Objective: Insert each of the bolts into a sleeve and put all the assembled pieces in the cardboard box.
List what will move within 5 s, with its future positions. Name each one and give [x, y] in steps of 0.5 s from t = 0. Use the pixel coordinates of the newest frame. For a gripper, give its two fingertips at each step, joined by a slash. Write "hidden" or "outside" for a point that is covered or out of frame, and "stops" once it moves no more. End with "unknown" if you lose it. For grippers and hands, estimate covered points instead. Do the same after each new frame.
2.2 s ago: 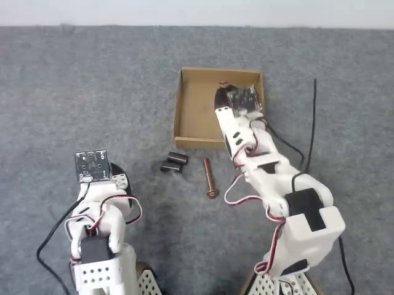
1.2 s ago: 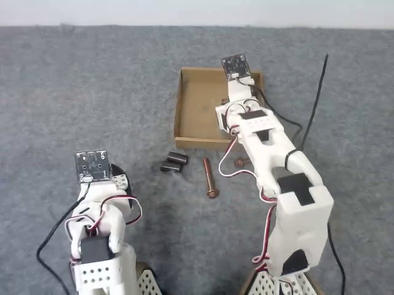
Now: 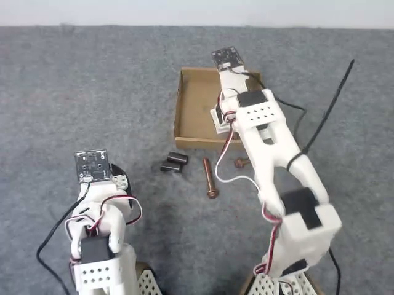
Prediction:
black sleeve: [178, 158] [178, 158] hidden hidden hidden hidden hidden [183, 166] [214, 154] [246, 169] hidden
black sleeve: [171, 167] [171, 167] [171, 167] [171, 167] [169, 169] [166, 171] stops
right gripper: [223, 118]/[235, 114] [195, 146]/[207, 138] [178, 158]/[189, 149] [174, 163]/[184, 152] [174, 164]/[183, 152] [174, 165]/[182, 152] [176, 164]/[181, 154] [181, 169]/[187, 159] [210, 155]/[220, 149] [241, 168]/[252, 164] [276, 183]/[287, 182]

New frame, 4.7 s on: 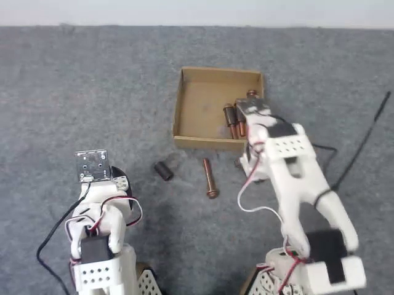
copper bolt: [210, 178] [210, 178] [210, 178] [210, 178] hidden hidden hidden hidden hidden [201, 201] hidden
left gripper: [109, 167]/[113, 167] [110, 167]/[114, 166] [115, 163]/[119, 163] [120, 159]/[125, 159] [149, 167]/[158, 168] [178, 174]/[191, 177] [197, 178]/[211, 184] [201, 179]/[213, 186] [205, 179]/[215, 188] [201, 194]/[208, 202] [188, 213]/[194, 219]
right gripper: [254, 175]/[265, 172] [291, 189]/[302, 189] [299, 193]/[311, 193] stops

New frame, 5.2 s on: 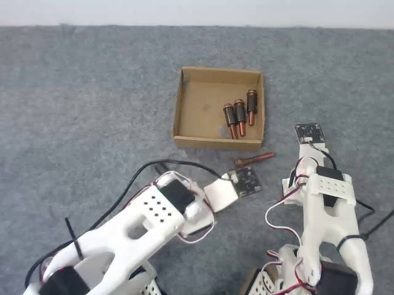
copper bolt: hidden hidden [214, 198] [215, 187] [221, 187] [223, 187] [221, 186] [213, 188] [206, 188] stops
left gripper: [181, 221]/[187, 227] [179, 225]/[185, 231] [192, 202]/[199, 208] [196, 178]/[204, 181] [205, 176]/[213, 180] [206, 178]/[219, 180] [205, 179]/[220, 179] [206, 180]/[217, 180] [203, 179]/[211, 180] stops

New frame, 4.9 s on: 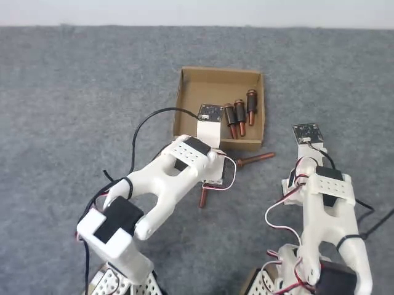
black sleeve: hidden hidden hidden [290, 127] [278, 106] [254, 96] [242, 115] [230, 134] [223, 146] [223, 146] [221, 148]
copper bolt: [205, 187] [199, 190] [181, 182] [180, 182] [180, 182] [180, 182] [180, 182] [180, 182] [180, 182] hidden [209, 107]
left gripper: [203, 176]/[211, 177] [196, 179]/[204, 180] [177, 171]/[185, 172] [177, 171]/[185, 172] [177, 171]/[185, 172] [177, 171]/[185, 172] [177, 171]/[185, 172] [177, 171]/[185, 172] [178, 159]/[186, 160] [186, 122]/[194, 122] [206, 98]/[214, 99]
right gripper: [299, 193]/[311, 193] [299, 193]/[311, 193] [292, 171]/[304, 170] [285, 130]/[297, 128] [272, 108]/[284, 106] [248, 98]/[260, 96] [236, 117]/[248, 115] [224, 137]/[236, 133] [217, 148]/[229, 144] [217, 148]/[229, 145] [214, 151]/[226, 147]

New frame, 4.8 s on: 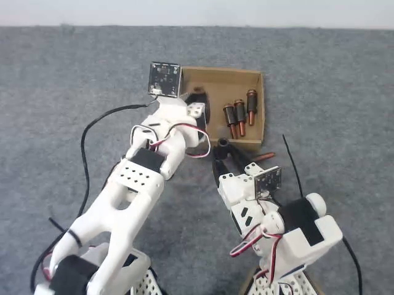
copper bolt: [198, 104] [218, 111] [213, 116] [214, 122] [210, 121] [210, 121] [211, 126] [212, 133] [213, 142] [213, 147] [213, 147]
left gripper: [194, 94]/[202, 94] [216, 103]/[224, 104] [209, 110]/[218, 111] [210, 116]/[218, 117] [206, 114]/[214, 116] [205, 115]/[213, 116] [206, 121]/[215, 122] [208, 128]/[216, 130] [209, 138]/[218, 140] [208, 143]/[217, 145] [208, 143]/[218, 145]
right gripper: [217, 149]/[229, 145] [211, 154]/[223, 149] stops

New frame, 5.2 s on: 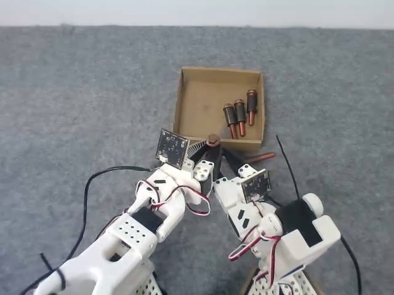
black sleeve: hidden hidden hidden [218, 151] [218, 151] [219, 151] [219, 151] [219, 151] [221, 150] [220, 128] [218, 106]
copper bolt: [213, 147] [219, 147] [217, 147] [217, 149] [217, 150] [218, 151] [219, 151] [219, 151] [221, 150] [220, 128] [218, 107]
left gripper: [208, 143]/[218, 146] [213, 144]/[233, 151] [212, 144]/[232, 151] [207, 139]/[226, 147] [208, 140]/[227, 149] [206, 136]/[225, 142] [193, 133]/[212, 137] [153, 142]/[172, 141] [122, 157]/[128, 156] [122, 161]/[127, 161] [121, 166]/[125, 166]
right gripper: [212, 154]/[224, 149] [214, 153]/[227, 149] [214, 153]/[226, 149] [213, 153]/[225, 149] [213, 153]/[226, 149] [213, 153]/[226, 149] [213, 153]/[225, 149] [213, 153]/[225, 149] [215, 152]/[228, 148] [214, 129]/[226, 126] [213, 107]/[225, 104]

